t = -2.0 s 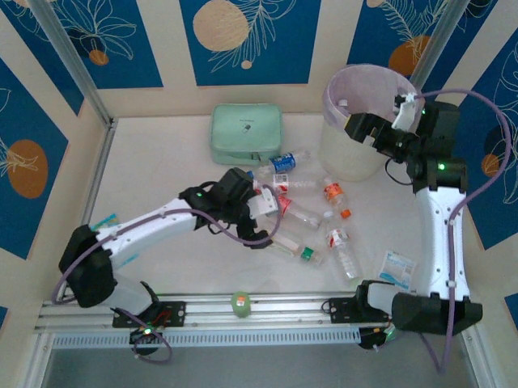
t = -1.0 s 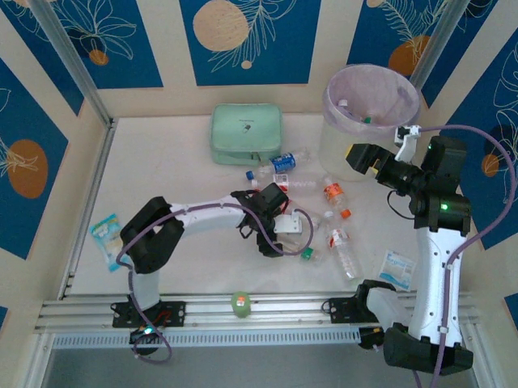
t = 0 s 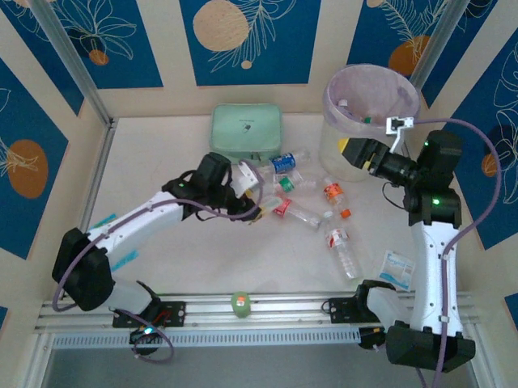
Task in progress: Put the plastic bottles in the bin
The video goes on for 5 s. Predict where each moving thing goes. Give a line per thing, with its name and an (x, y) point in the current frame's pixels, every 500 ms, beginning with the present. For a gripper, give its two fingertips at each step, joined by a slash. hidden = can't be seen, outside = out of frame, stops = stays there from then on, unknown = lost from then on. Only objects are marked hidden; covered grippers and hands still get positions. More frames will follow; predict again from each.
green-label bottle: (274, 196) (277, 178) (280, 165) (290, 162) (323, 137) (357, 112) hidden hidden (358, 123) stops
robot's left gripper: (256, 201)/(262, 211) (269, 183)/(272, 183) (278, 183)/(278, 182) (271, 180)/(278, 184) (229, 174)/(254, 179) (202, 183)/(232, 190) (198, 184)/(229, 191) (200, 184)/(230, 192) (206, 187)/(235, 196) (208, 188)/(237, 196) (217, 191)/(244, 201)
robot's right gripper: (340, 142)/(353, 148) (288, 163)/(298, 163) (282, 167)/(289, 167) (284, 162)/(286, 163) (349, 96)/(361, 97) (382, 73)/(396, 76) (357, 123)/(368, 125) (346, 127)/(368, 133) (361, 95)/(392, 101) (346, 128)/(382, 129) (328, 236)/(359, 241)

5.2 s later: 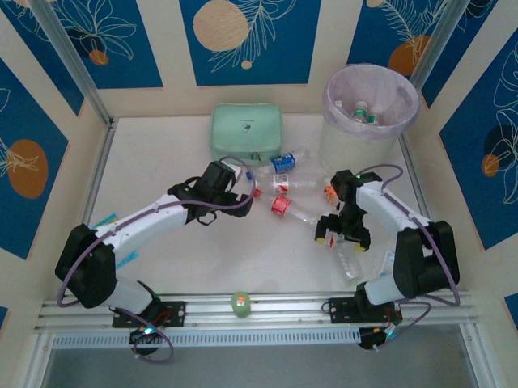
white-capped bottle with red and white label: (342, 248) (337, 235) (332, 222) (348, 169) (377, 91) (371, 88) (359, 104) (354, 109) stops
robot's left gripper: (219, 192)/(246, 202) (219, 192)/(246, 202) (219, 192)/(246, 202) (221, 192)/(248, 202) (218, 190)/(246, 198) (214, 192)/(242, 200) (212, 195)/(240, 202) (210, 195)/(239, 203) (213, 196)/(241, 202) (234, 207)/(258, 195) (276, 223)/(295, 205)
robot's right gripper: (325, 243)/(355, 249) (328, 245)/(347, 250) (327, 237)/(342, 240) (329, 156)/(343, 158) (380, 71)/(394, 75) (362, 95)/(373, 97) (343, 113)/(358, 115) (333, 116)/(360, 120) (346, 93)/(377, 98) (349, 104)/(381, 111) (333, 161)/(360, 170)

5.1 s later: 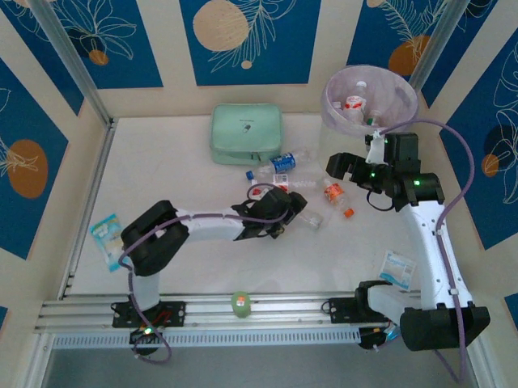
red-capped cola bottle: (291, 210) (291, 209) (283, 205) (271, 197) (254, 178) (265, 175) (276, 174) (293, 152) (346, 86) (356, 78) (346, 98)
robot's left gripper: (284, 224)/(302, 205) (297, 228)/(311, 208) (297, 225)/(303, 216) (275, 214)/(281, 207) (253, 193)/(261, 190) (265, 198)/(271, 198) (276, 199)/(280, 200) (267, 196)/(281, 200) (232, 186)/(255, 187) (214, 193)/(239, 195) (214, 195)/(239, 198)
robot's right gripper: (332, 165)/(359, 174) (335, 165)/(362, 174) (336, 167)/(362, 175) (321, 162)/(343, 169) (306, 166)/(322, 169) (283, 168)/(298, 172) (274, 171)/(284, 173) (289, 155)/(296, 155) (364, 63)/(375, 64) (353, 74)/(363, 75) (348, 93)/(356, 95)

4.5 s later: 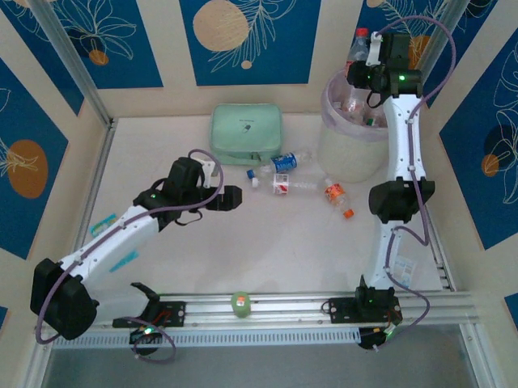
white-capped bottle with red and white label: (354, 108) (352, 108) (344, 110) (343, 107) stops
red-capped cola bottle: (356, 78) (346, 98) (363, 104) stops
orange-label bottle: (338, 196) (338, 196) (338, 196) (338, 197) (338, 197) (338, 197) (338, 197) (338, 197) (336, 198) (336, 180) (343, 135)
clear white-capped water bottle: (288, 184) (288, 184) (288, 184) (287, 186) (287, 186) (287, 186) (287, 186) (287, 186) (284, 186) (279, 186) (277, 188)
robot's right gripper: (354, 75)/(363, 75) (348, 93)/(356, 95) (359, 101)/(367, 103) (343, 110)/(365, 116) (356, 89)/(389, 94) (343, 148)/(368, 147) (324, 197)/(349, 198) (326, 199)/(353, 201) (328, 201)/(350, 202) (324, 208)/(340, 207) (313, 185)/(329, 185)

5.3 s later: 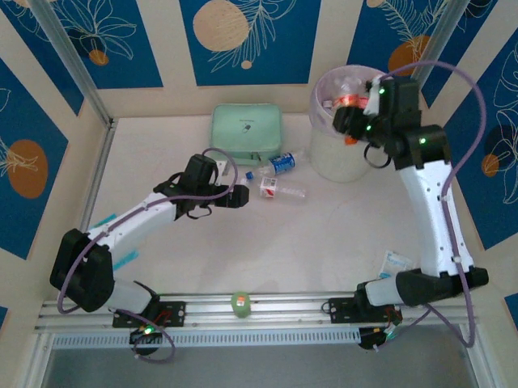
orange-label bottle: (348, 108) (385, 71) (375, 83) (365, 95) (355, 108) (354, 119) (356, 122) stops
robot's left gripper: (220, 193)/(245, 195) (216, 192)/(242, 194) (214, 193)/(240, 195) (214, 194)/(240, 196) (213, 196)/(239, 197) (211, 198)/(237, 200) stops
robot's right gripper: (340, 119)/(357, 123) (378, 81)/(393, 88) (367, 111)/(381, 118) (354, 107)/(372, 114) (358, 98)/(385, 105) (340, 113)/(347, 115) (336, 106)/(350, 109) (313, 115)/(339, 105) (277, 189)/(286, 165) (276, 197)/(282, 176) (273, 196)/(277, 184)

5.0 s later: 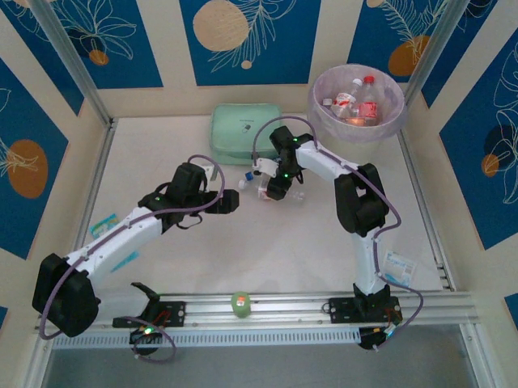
clear white-capped water bottle: (274, 190) (271, 182) (271, 171) (290, 129) (331, 67) (342, 85) (346, 92) (345, 91) (346, 93) (353, 103) (351, 103)
robot's left gripper: (209, 197)/(235, 198) (203, 196)/(230, 197) (202, 199)/(229, 200) (209, 202)/(235, 203) (209, 199)/(234, 200) (204, 201)/(230, 200) (203, 202)/(230, 202) (206, 203)/(232, 203) (206, 203)/(232, 203) (214, 192)/(240, 195) (231, 179)/(252, 188)
robot's right gripper: (273, 196)/(277, 184) (268, 188)/(272, 177) (272, 179)/(276, 168) (286, 142)/(293, 132) (336, 56)/(349, 54) (349, 86)/(358, 91) (339, 90)/(354, 103) (352, 79)/(367, 88) (346, 85)/(351, 87) (353, 96)/(359, 99) (358, 90)/(382, 101)

